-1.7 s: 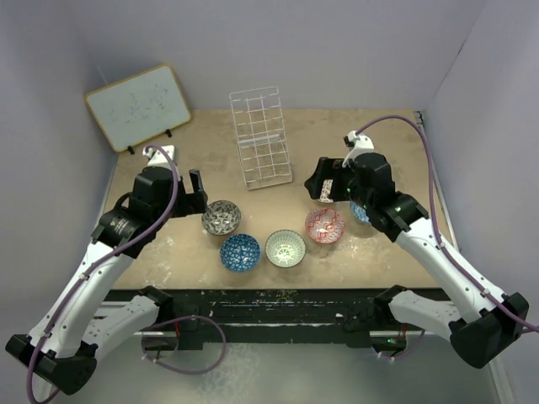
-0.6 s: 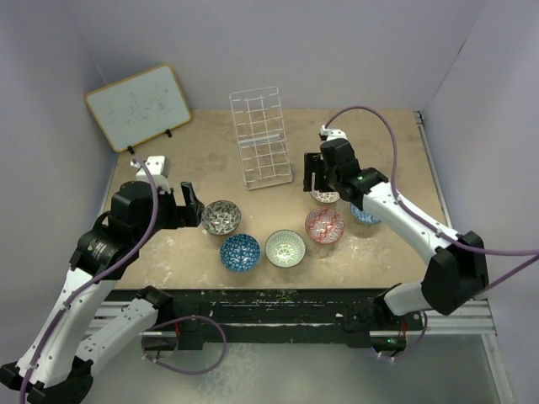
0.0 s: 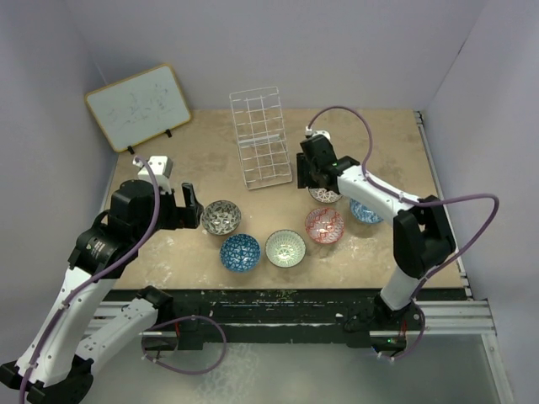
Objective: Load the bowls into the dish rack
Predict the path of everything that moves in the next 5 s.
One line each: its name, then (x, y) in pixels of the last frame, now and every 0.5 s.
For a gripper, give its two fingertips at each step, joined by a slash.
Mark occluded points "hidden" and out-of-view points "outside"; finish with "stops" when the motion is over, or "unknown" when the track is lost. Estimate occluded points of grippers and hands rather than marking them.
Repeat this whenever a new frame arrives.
white bowl with brown pattern: (326, 188) (326, 188) (326, 188) (327, 187) (321, 178) (296, 154) (278, 153) (268, 160) (277, 160) (285, 154) (288, 141)
robot's left gripper: (169, 206)/(201, 208) (167, 207)/(200, 210) (164, 209)/(197, 212) (164, 209)/(197, 212) (163, 209)/(196, 212) (162, 206)/(196, 210) (162, 205)/(196, 209) (159, 208)/(193, 212) (158, 209)/(191, 214) (156, 211)/(190, 216) (155, 214)/(189, 219)
robot's right gripper: (303, 182)/(320, 181) (303, 187)/(318, 185) (306, 187)/(313, 186) (311, 190)/(314, 190) (306, 181)/(306, 181) (285, 144)/(285, 144) (273, 143)/(273, 143) (265, 151)/(265, 151) (270, 155)/(270, 155) (282, 142)/(282, 142) (283, 129)/(283, 129)

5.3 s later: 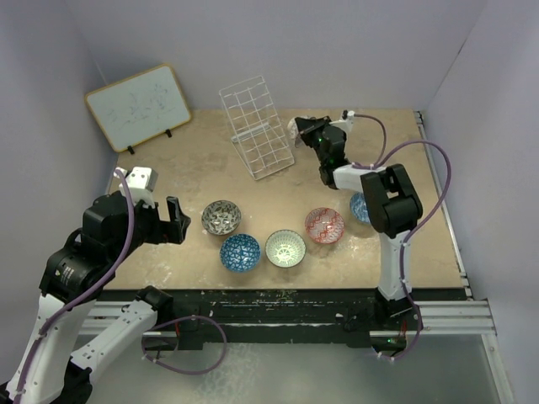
white bowl with brown pattern: (302, 131) (281, 142) (268, 147) (267, 149) (278, 151) (298, 150) (305, 147) (302, 148) (305, 149) (302, 142) (295, 139)
white wire dish rack: (257, 129) (257, 129) (257, 129) (257, 129) (261, 129) (271, 129) (274, 128) (273, 129) (274, 129) (273, 128) (270, 126)
robot's right gripper: (296, 120)/(296, 120) (279, 133)/(279, 133) (265, 139)/(265, 139) (266, 140)/(266, 140) (273, 144)/(273, 144) (303, 141)/(303, 141) (304, 138)/(304, 138) (304, 139)/(304, 139) (309, 140)/(309, 140) (308, 139)/(308, 139) (300, 132)/(300, 132)

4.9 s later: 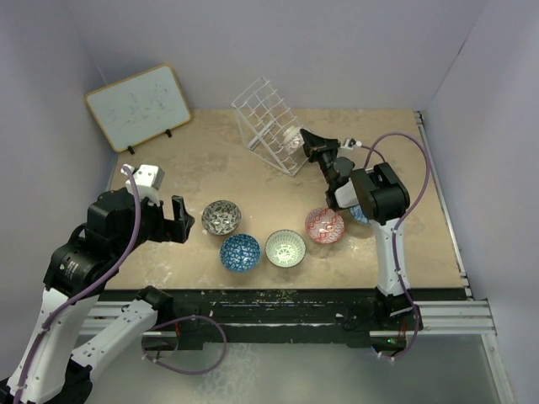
robot's right gripper: (300, 131)/(300, 131) (299, 127)/(299, 127) (301, 124)/(301, 124) (306, 133)/(306, 133) (304, 130)/(304, 130) (303, 132)/(303, 132) (302, 129)/(300, 132) (304, 126)/(300, 134) (305, 127)/(300, 140) (303, 135)/(300, 151) (304, 132)/(304, 150)

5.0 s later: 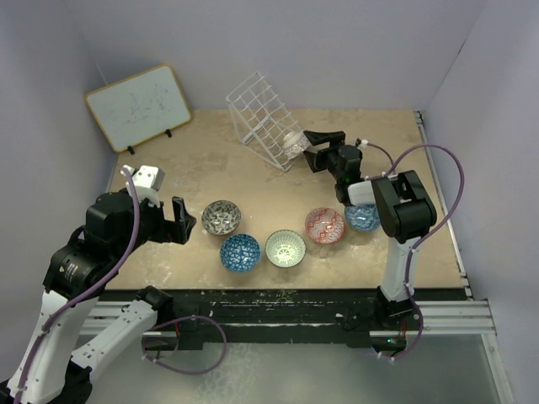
light blue bowl with dotted exterior: (363, 215) (364, 215) (363, 215) (363, 215) (364, 215) (367, 211) (358, 196) (322, 153) (293, 120) (285, 132) (286, 125)
robot's right gripper: (304, 133)/(304, 151) (309, 149)/(313, 168) (329, 159)/(343, 175) (346, 197)/(364, 206) (344, 203)/(354, 207) (347, 204)/(350, 205) (345, 190)/(345, 190) (318, 144)/(318, 144) (296, 112)/(296, 112) (291, 124)/(291, 124) (293, 121)/(293, 121)

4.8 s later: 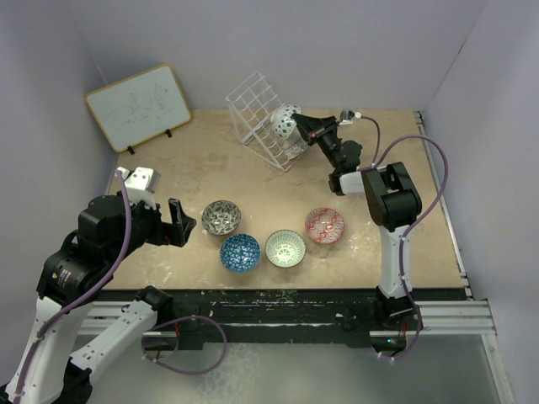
light blue bowl with dotted exterior: (286, 123) (287, 129) (289, 134) stops
robot's right gripper: (293, 115)/(293, 115) (294, 122)/(294, 122) (295, 127)/(295, 127) (296, 128)/(294, 133) (298, 128)/(295, 135) (298, 131)/(295, 138) (299, 130)/(296, 139) (303, 133)/(301, 143) (311, 140)/(311, 151) (326, 158)/(338, 165) (318, 215)/(334, 217)

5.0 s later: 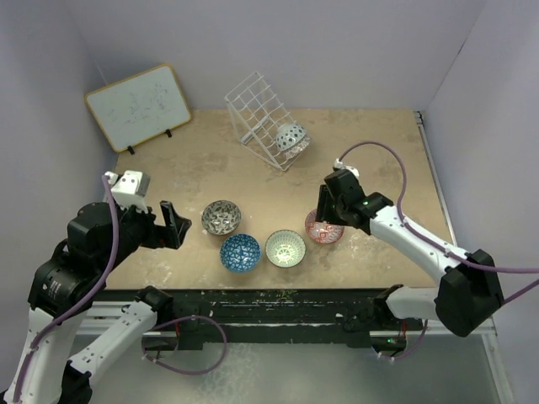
red patterned bowl: (324, 226) (324, 226) (323, 221) (316, 198) (301, 165) (276, 121) (273, 110) (276, 118) (280, 125) stops
robot's left gripper: (157, 215)/(189, 221) (155, 216)/(187, 222) (155, 218)/(188, 224) (155, 219)/(188, 225) (154, 217)/(187, 223) (150, 214)/(183, 220) (147, 216)/(181, 221) stops
robot's right gripper: (316, 217)/(332, 218) (303, 227)/(318, 228) (307, 229)/(312, 229) (309, 219)/(309, 219) (292, 154)/(292, 154) (272, 111)/(272, 111) (276, 104)/(276, 104) (283, 111)/(283, 111) (286, 118)/(286, 118) stops

